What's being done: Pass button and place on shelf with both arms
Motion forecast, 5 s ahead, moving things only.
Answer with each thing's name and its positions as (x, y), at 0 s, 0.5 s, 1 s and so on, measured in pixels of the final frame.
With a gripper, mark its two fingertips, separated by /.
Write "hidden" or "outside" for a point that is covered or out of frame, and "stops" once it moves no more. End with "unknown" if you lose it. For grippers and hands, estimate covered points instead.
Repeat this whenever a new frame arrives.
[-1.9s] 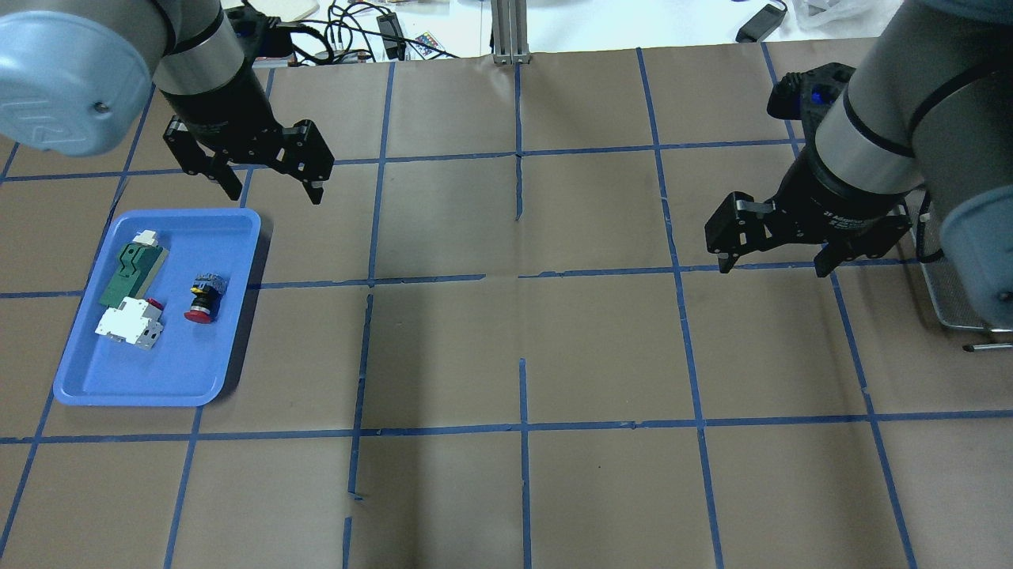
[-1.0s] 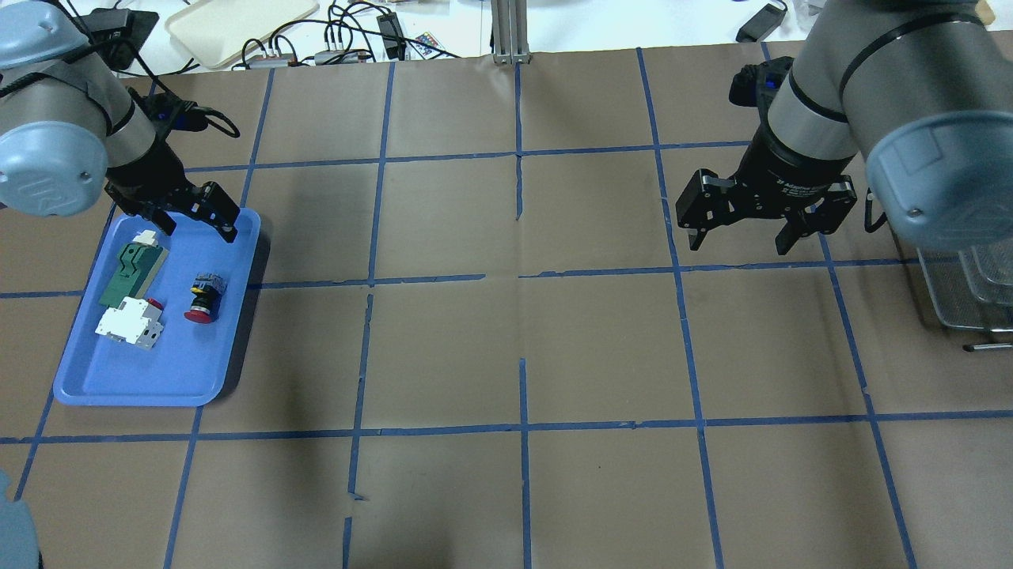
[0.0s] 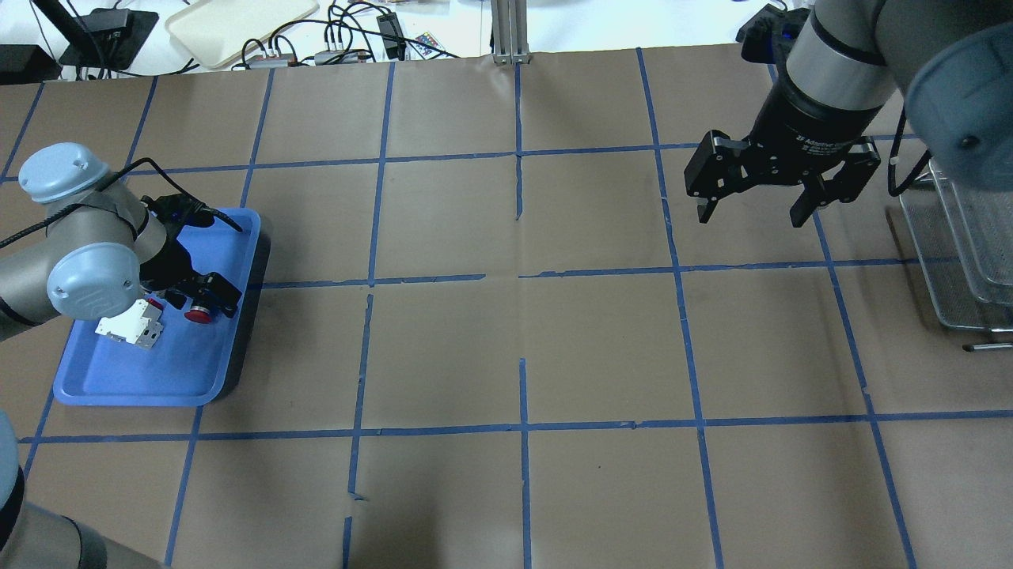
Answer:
red push button: (203, 297) (203, 298) (205, 298) (201, 289) (272, 241) (376, 211) (498, 192) (595, 172) (635, 152) (652, 144) (665, 144)
robot's left gripper: (184, 305)/(233, 313) (188, 305)/(230, 313) (191, 306)/(223, 312) (195, 298)/(212, 303) (249, 254)/(261, 267) (376, 205)/(384, 222) (502, 197)/(508, 218) (589, 173)/(594, 197) (630, 151)/(634, 176) (651, 145)/(654, 171) (660, 147)/(663, 173)
robot's right gripper: (705, 217)/(791, 222) (700, 222)/(784, 227) (700, 223)/(784, 228) (702, 221)/(786, 227) (705, 208)/(788, 224) (678, 158)/(740, 215) (690, 100)/(725, 180) (706, 95)/(726, 173) (700, 88)/(714, 165) (696, 79)/(708, 156) (695, 69)/(704, 147)

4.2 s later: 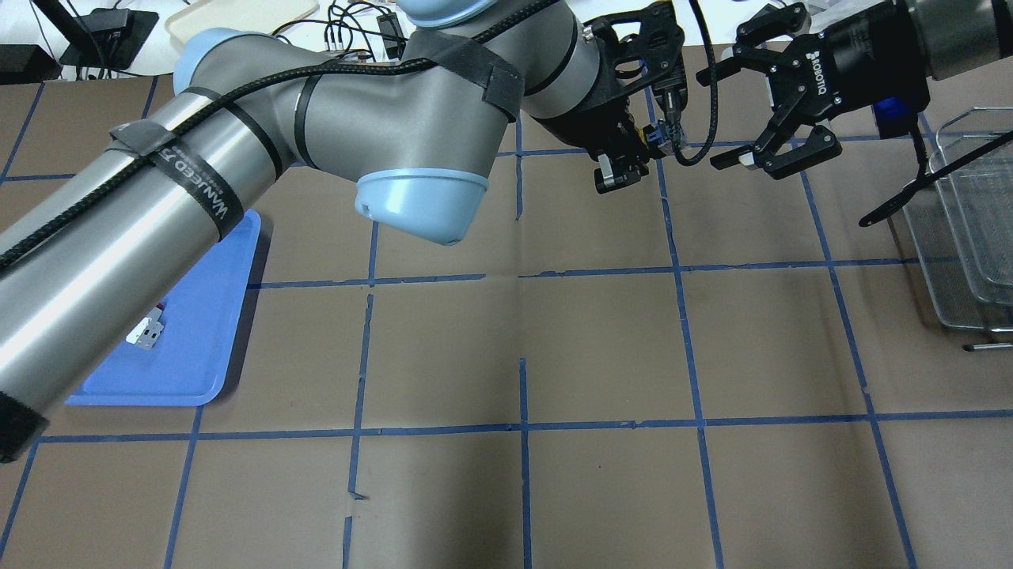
red push button: (646, 144) (658, 144) (669, 144) stops
robot's left gripper: (642, 145)/(646, 171) (655, 145)/(658, 171) stops
robot's right gripper: (697, 85)/(710, 161) (697, 66)/(707, 145) (690, 81)/(700, 158) (689, 89)/(698, 164) (688, 96)/(698, 171) (687, 101)/(697, 175) (676, 104)/(687, 179) (666, 113)/(678, 183) (668, 124)/(680, 187) (668, 131)/(678, 181) (671, 120)/(682, 179)

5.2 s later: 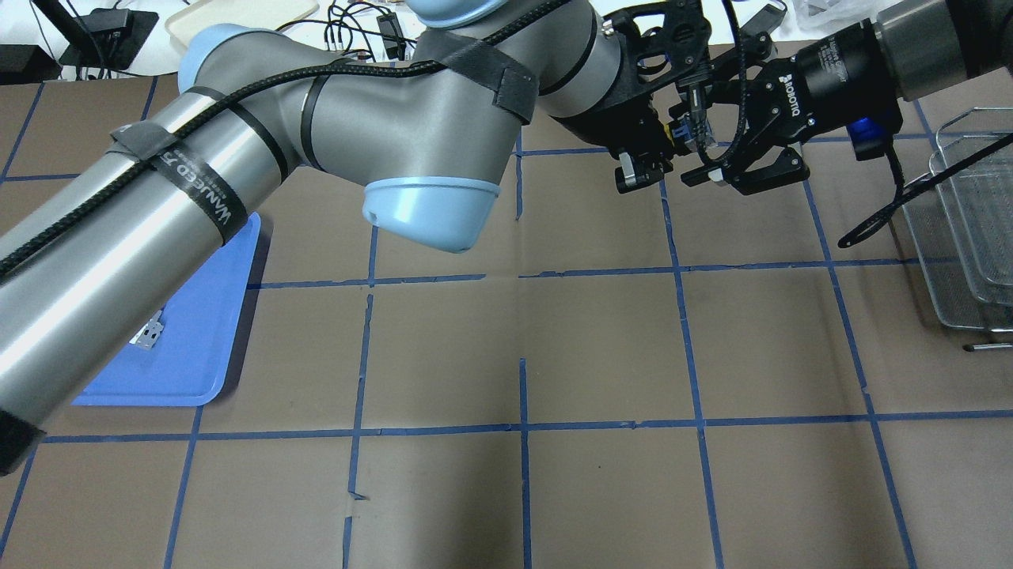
red push button: (669, 138) (671, 140) (671, 141) (671, 141) (730, 151) (858, 175) (984, 184) hidden hidden (1011, 194) (1011, 200)
robot's left gripper: (660, 142)/(664, 169) (660, 143)/(664, 170) (658, 139)/(662, 168) (648, 109)/(659, 186) (604, 107)/(629, 179) (474, 134)/(523, 181) (324, 155)/(388, 188) (268, 181)/(341, 203) (247, 218)/(321, 241) (247, 207)/(323, 209) (240, 182)/(318, 169)
robot's right gripper: (672, 119)/(683, 180) (669, 132)/(676, 168) (669, 135)/(675, 164) (673, 135)/(678, 162) (737, 143)/(748, 171) (841, 169)/(864, 188) (999, 171)/outside outside outside outside outside

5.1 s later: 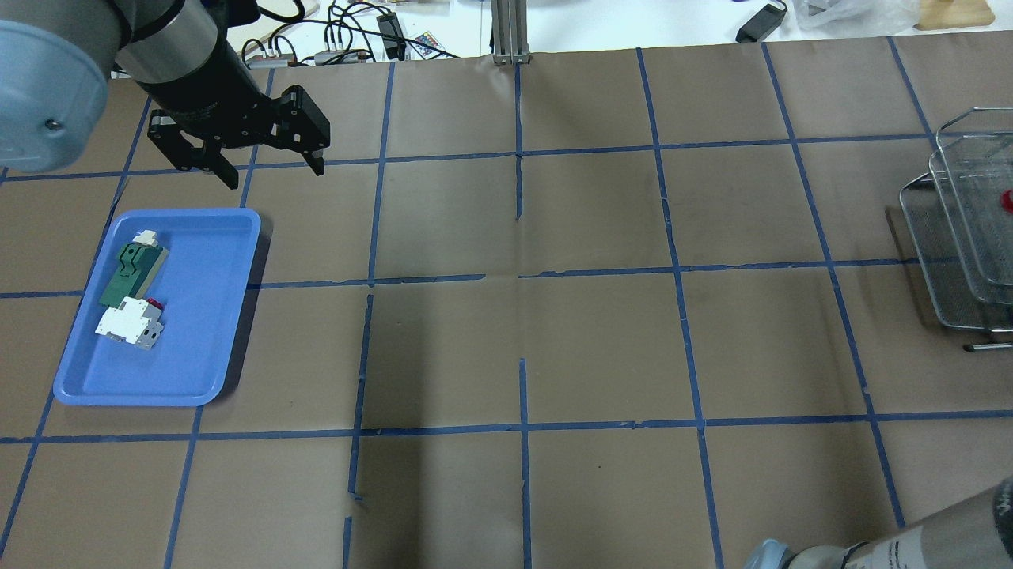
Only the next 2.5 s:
robot's right gripper: outside (1006, 146)/outside (793, 169)/(880, 163) (697, 231)/(782, 232) (708, 235)/(795, 237) (727, 239)/(815, 240)

